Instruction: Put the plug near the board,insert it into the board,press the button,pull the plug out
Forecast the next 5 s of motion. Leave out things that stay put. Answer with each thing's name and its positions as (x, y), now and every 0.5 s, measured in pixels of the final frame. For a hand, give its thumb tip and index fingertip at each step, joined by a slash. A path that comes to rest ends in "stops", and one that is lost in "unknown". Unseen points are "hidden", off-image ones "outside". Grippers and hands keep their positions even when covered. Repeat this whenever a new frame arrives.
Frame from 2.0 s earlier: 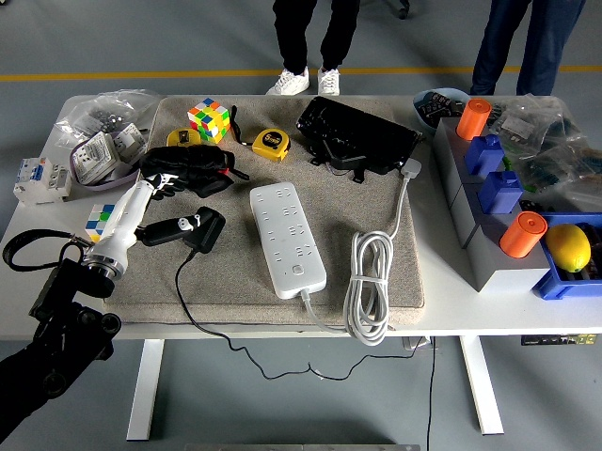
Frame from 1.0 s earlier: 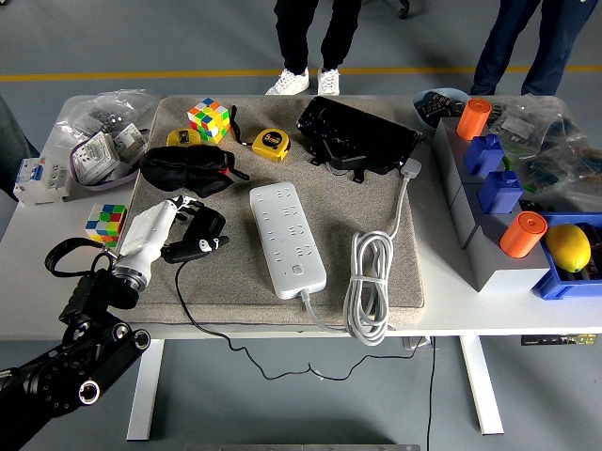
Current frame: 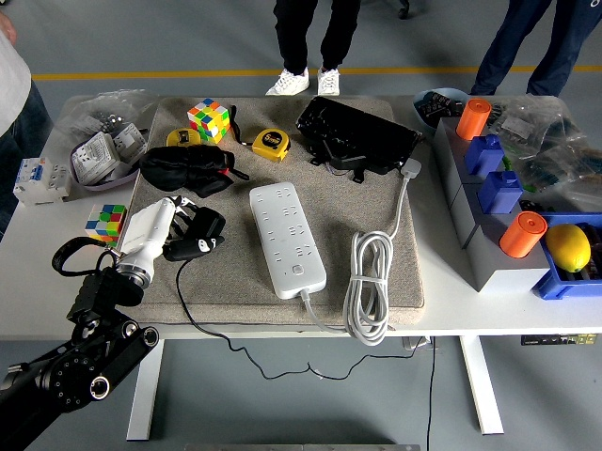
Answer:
black power adapter plug: (204, 229) (205, 230) (220, 219) (251, 222) (271, 227) (262, 225) (259, 230) (257, 231) (256, 232) stops
white and black robot hand: (224, 239)/(199, 210) (222, 238)/(201, 209) (236, 229)/(218, 197) (263, 236)/(257, 199) (282, 243)/(279, 206) (272, 241)/(270, 204) (269, 245)/(268, 208) (268, 247)/(267, 210) (265, 248)/(265, 210) (261, 249)/(262, 211) (261, 249)/(262, 211)
human hand, with wristwatch on the left: (14, 40)/(11, 45) (20, 51)/(17, 54) (61, 41)/(53, 47) (99, 58)/(100, 65) (213, 86)/(209, 94) (220, 91)/(212, 98) stops
human hand on the right: outside outside (12, 163)/(17, 177) (239, 137)/(269, 154) (247, 158)/(280, 180) stops

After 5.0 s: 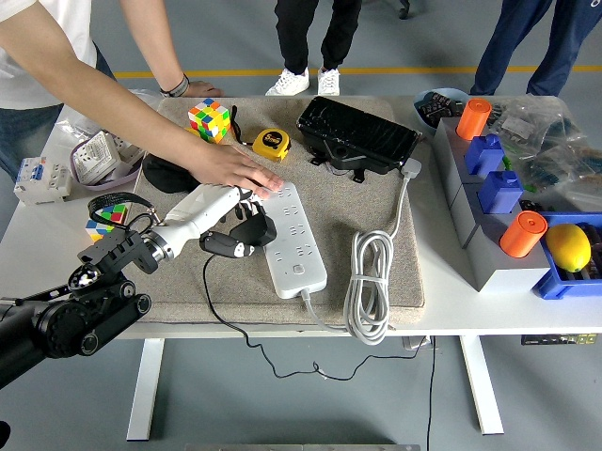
black power adapter plug: (252, 233) (251, 232) (251, 232) (251, 232) (251, 232) (251, 232) (252, 231) (257, 229) (264, 232) stops
white and black robot hand: (261, 249)/(262, 211) (258, 250)/(262, 207) (263, 246)/(265, 200) (266, 230)/(263, 188) (257, 233)/(250, 199) (258, 243)/(248, 214) (264, 247)/(253, 218) (274, 247)/(263, 217) (292, 250)/(287, 222) (295, 244)/(292, 217) (301, 226)/(299, 202)

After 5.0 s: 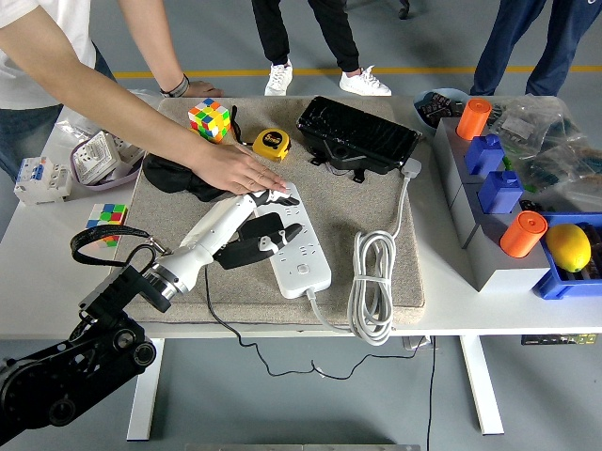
white and black robot hand: (301, 226)/(299, 202) (311, 269)/(306, 242) (289, 317)/(306, 262) (296, 321)/(315, 266) (290, 321)/(309, 268) (283, 324)/(304, 267) (287, 326)/(307, 270) (287, 324)/(309, 268) (298, 302)/(314, 247) (314, 238)/(319, 193) (297, 212)/(301, 179)

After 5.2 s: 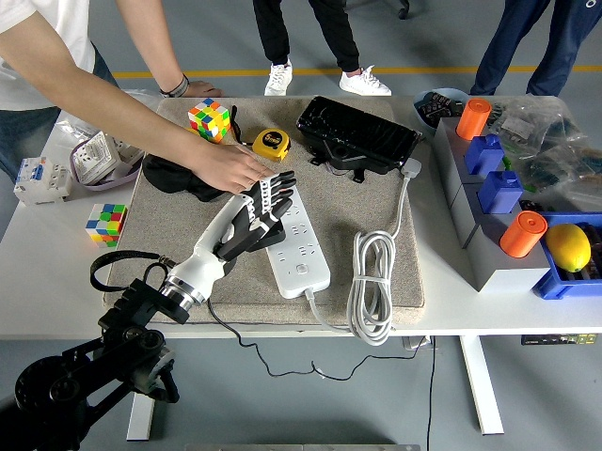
white and black robot hand: (290, 201)/(293, 174) (282, 195)/(287, 168) (291, 203)/(295, 175) (322, 235)/(324, 192) (318, 284)/(333, 233) (298, 308)/(322, 256) (287, 315)/(311, 265) (281, 318)/(306, 268) (279, 321)/(306, 269) (292, 303)/(314, 249) (311, 257)/(309, 216)

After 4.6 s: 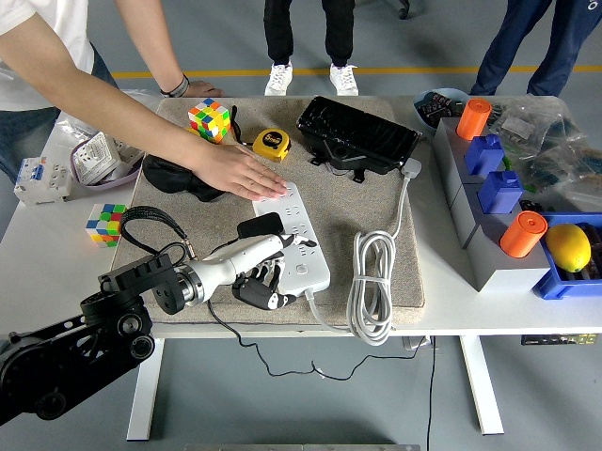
black power adapter plug: (262, 232) (262, 232) (262, 232) (262, 232) (262, 232) (262, 232) (262, 228) (262, 217) (222, 207) (188, 209) (183, 223)
white and black robot hand: (295, 298)/(316, 244) (315, 247)/(308, 209) (297, 243)/(284, 194) (277, 247)/(262, 200) (280, 244)/(263, 206) (281, 241)/(263, 210) (282, 240)/(266, 207) (282, 229)/(267, 195) (242, 219)/(226, 185) (210, 219)/(192, 187) (203, 231)/(185, 200)
human hand on the right: (253, 156)/(286, 183) (253, 156)/(286, 183) (253, 156)/(286, 183) (253, 156)/(286, 183) (253, 156)/(286, 183) (253, 156)/(286, 183) (253, 156)/(286, 183) (253, 156)/(286, 183) (253, 156)/(286, 183) (254, 156)/(285, 182) (175, 119)/(196, 139)

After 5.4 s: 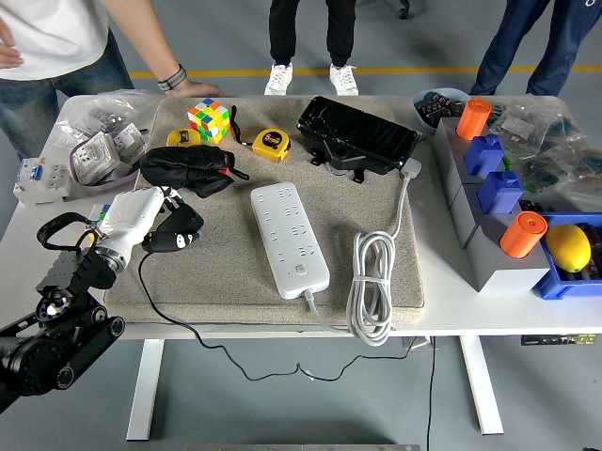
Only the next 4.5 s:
white and black robot hand: (198, 236)/(182, 203) (196, 238)/(182, 192) (200, 183)/(183, 142) (138, 152)/(117, 133) (133, 150)/(113, 136) (128, 144)/(112, 132) (133, 141)/(117, 129) (139, 141)/(122, 129) (142, 142)/(126, 130) (144, 145)/(130, 133)
human hand, with wristwatch on the left: (220, 91)/(212, 98) (77, 24)/(83, 24) (44, 23)/(49, 28) outside outside outside outside outside outside outside

